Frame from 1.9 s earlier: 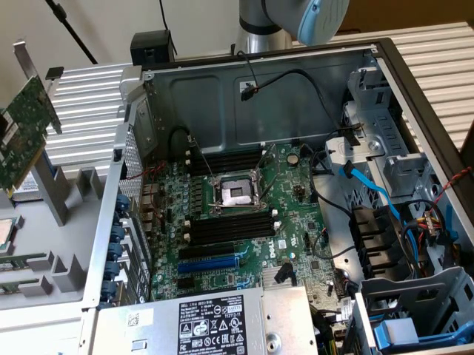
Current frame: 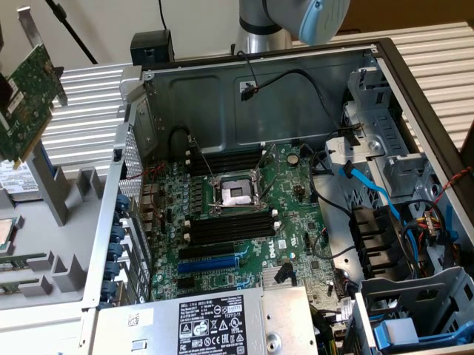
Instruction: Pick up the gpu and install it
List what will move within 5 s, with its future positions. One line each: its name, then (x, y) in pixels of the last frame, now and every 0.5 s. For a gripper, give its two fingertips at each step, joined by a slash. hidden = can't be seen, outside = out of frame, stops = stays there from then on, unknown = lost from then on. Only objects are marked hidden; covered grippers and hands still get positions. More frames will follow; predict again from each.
green graphics card with black fan: (21, 101) (27, 97) (33, 92) (39, 85) (45, 78) (56, 72) (67, 67) (80, 63) (94, 60) (108, 57) (124, 54)
black two-finger gripper: (0, 102)/(4, 101) (2, 99)/(16, 97) (10, 92)/(23, 89) (17, 84)/(30, 81) (24, 77)/(38, 73) (37, 70)/(50, 67) (50, 64)/(63, 60) (64, 60)/(77, 56) (79, 56)/(92, 53) (94, 53)/(107, 49) (110, 50)/(123, 46)

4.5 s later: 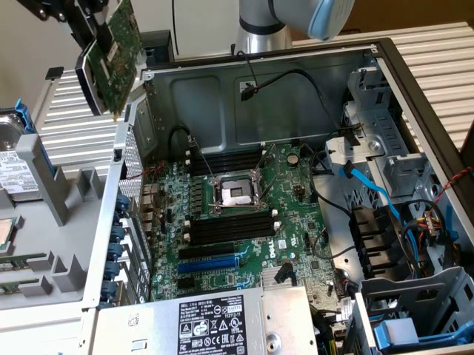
green graphics card with black fan: (108, 57) (124, 54) (139, 52) (152, 50) (163, 49) (163, 49) (169, 48) (183, 47) (196, 46) (202, 50) (206, 54)
black two-finger gripper: (94, 53)/(107, 49) (110, 50)/(123, 46) (126, 47)/(138, 43) (138, 45)/(152, 41) (149, 44)/(163, 40) (149, 44)/(163, 40) (155, 43)/(169, 39) (170, 42)/(184, 38) (184, 41)/(199, 37) (190, 47)/(205, 43) (194, 51)/(209, 47)

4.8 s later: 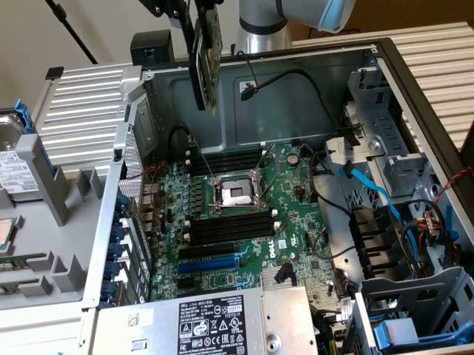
green graphics card with black fan: (206, 53) (206, 54) (206, 55) (207, 56) (205, 56) (203, 56) (199, 56) (197, 56) (196, 56) stops
black two-finger gripper: (194, 50)/(209, 47) (194, 52)/(209, 48) (195, 53)/(209, 49) (195, 54)/(210, 50) (194, 54)/(209, 50) (192, 54)/(208, 50) (190, 54)/(205, 49) (189, 54)/(204, 49) stops

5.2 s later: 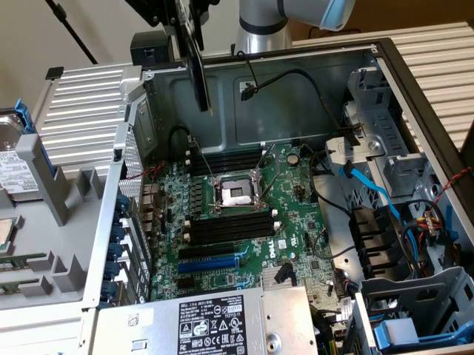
green graphics card with black fan: (193, 58) (191, 57) (189, 56) (187, 55) (185, 55) (183, 55) (182, 55) (184, 54) (186, 54) stops

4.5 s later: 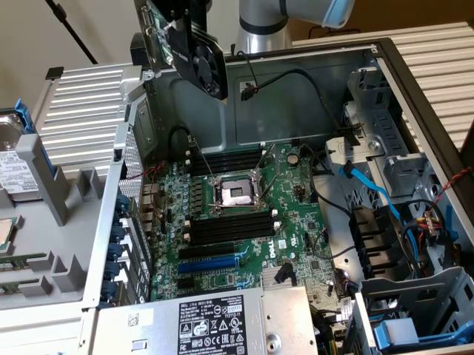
green graphics card with black fan: (188, 53) (188, 53) (189, 54) (189, 54) (190, 54) (191, 55) (192, 55) (191, 57) (190, 61) (188, 67) (194, 73)
black two-finger gripper: (188, 54)/(201, 46) (190, 54)/(203, 46) (192, 55)/(204, 46) (194, 55)/(205, 47) (196, 56)/(206, 47) (197, 56)/(208, 48) (199, 57)/(209, 48) (199, 59)/(208, 50) (199, 62)/(207, 53) (199, 67)/(205, 58) (203, 72)/(208, 64)

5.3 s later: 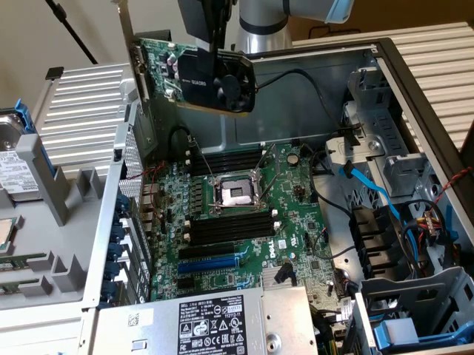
green graphics card with black fan: (197, 77) (200, 82) (202, 88) (205, 94) (207, 100) (210, 106) (213, 111) (221, 117) (225, 123) (225, 128) (226, 133)
black two-finger gripper: (206, 75)/(210, 67) (210, 80)/(213, 71) (214, 85)/(217, 76) (218, 90)/(220, 81) (221, 95)/(222, 86) (225, 99)/(225, 90) (230, 103)/(230, 94) (239, 109)/(238, 100) (243, 115)/(242, 106) (244, 120)/(243, 111) (245, 125)/(245, 116)

